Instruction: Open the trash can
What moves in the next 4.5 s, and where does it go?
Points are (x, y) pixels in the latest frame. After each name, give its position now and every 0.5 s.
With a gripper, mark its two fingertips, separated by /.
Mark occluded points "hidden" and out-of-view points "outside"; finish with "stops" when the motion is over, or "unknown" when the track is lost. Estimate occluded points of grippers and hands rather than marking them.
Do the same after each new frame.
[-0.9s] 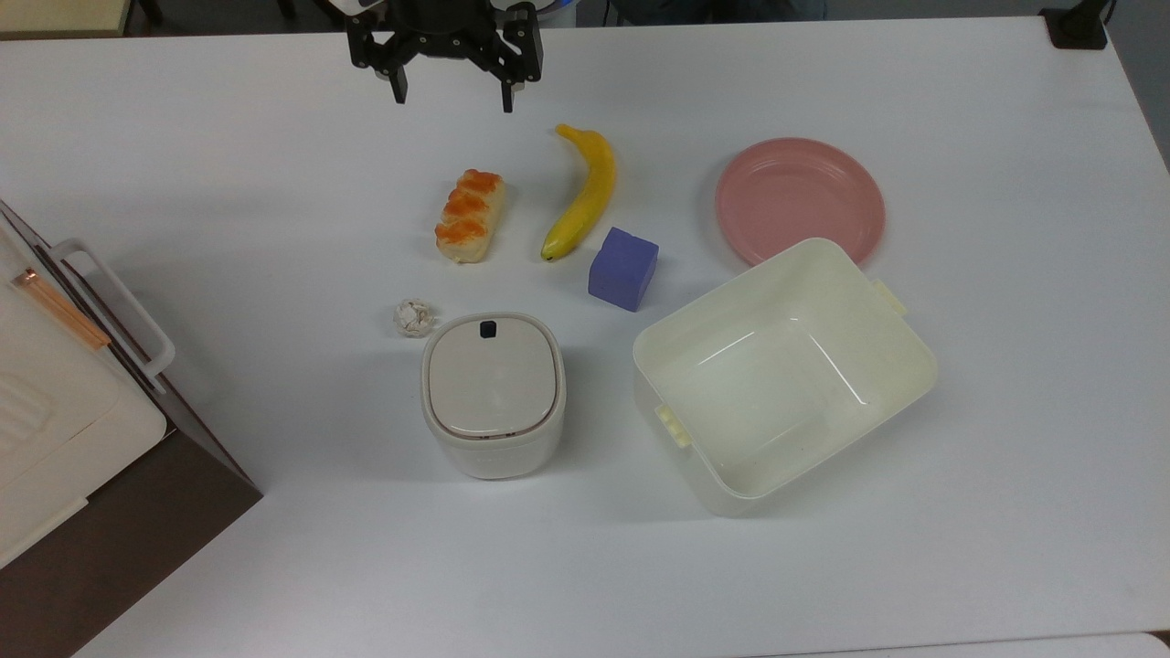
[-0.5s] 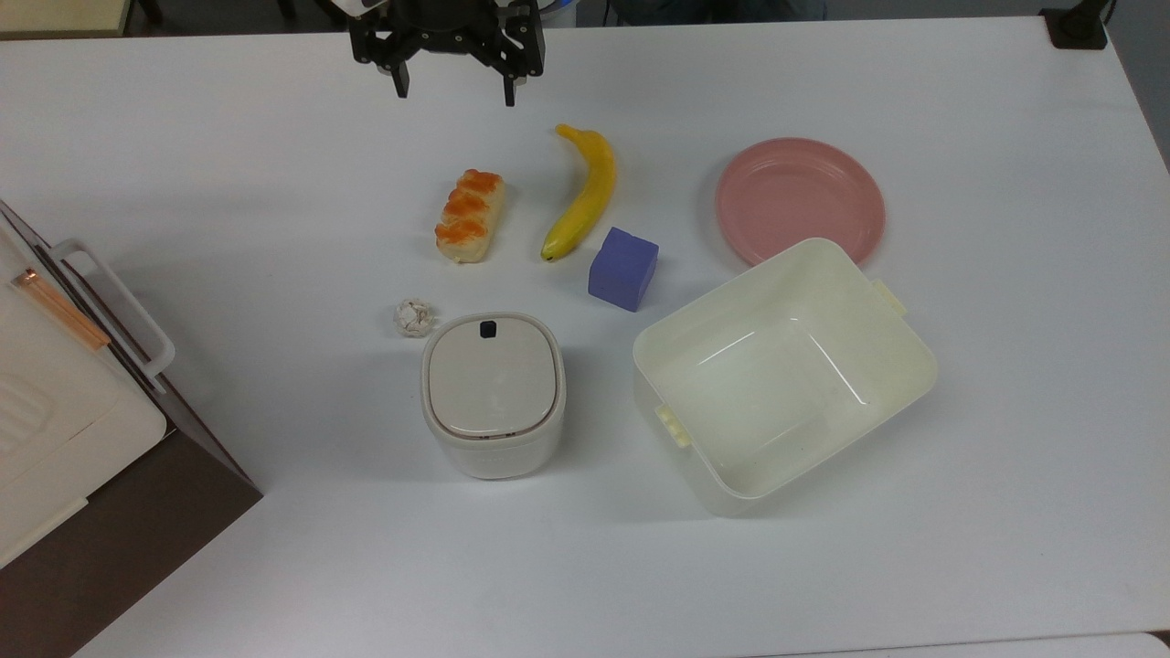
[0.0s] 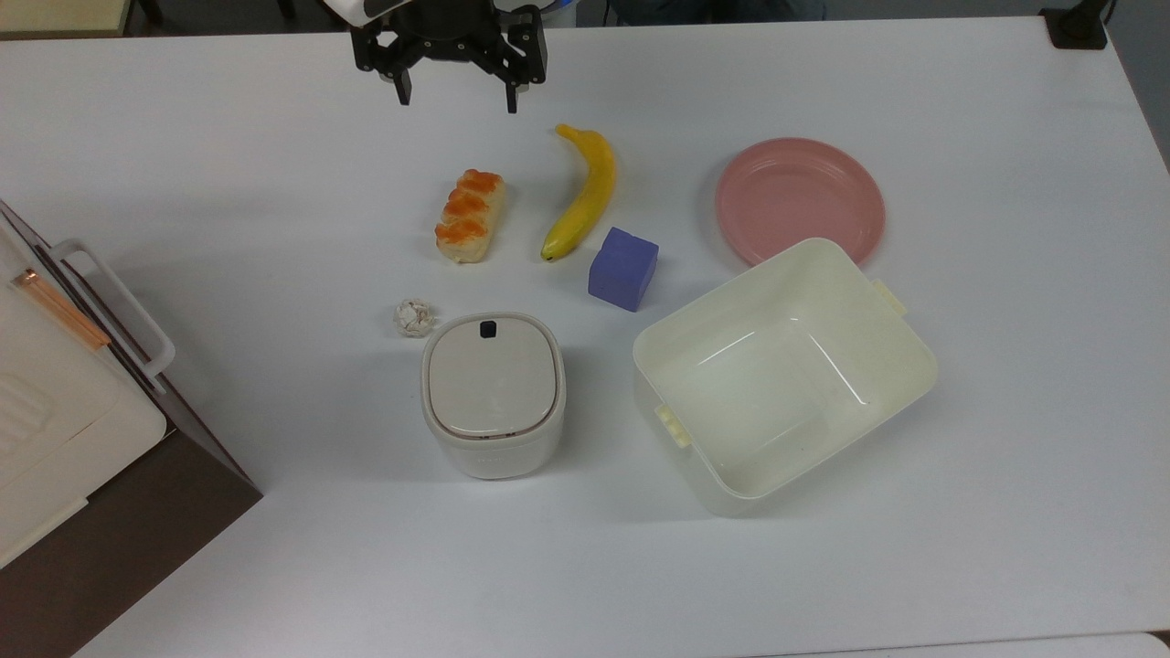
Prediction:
gripper: (411, 101)/(509, 108) (415, 104)/(512, 111) (424, 123)/(505, 128) (442, 148)/(491, 151) (441, 176)/(490, 178) (440, 276)/(471, 277) (455, 359)/(485, 359) (494, 380)/(518, 379) (491, 371)/(509, 370) (439, 233)/(487, 234)

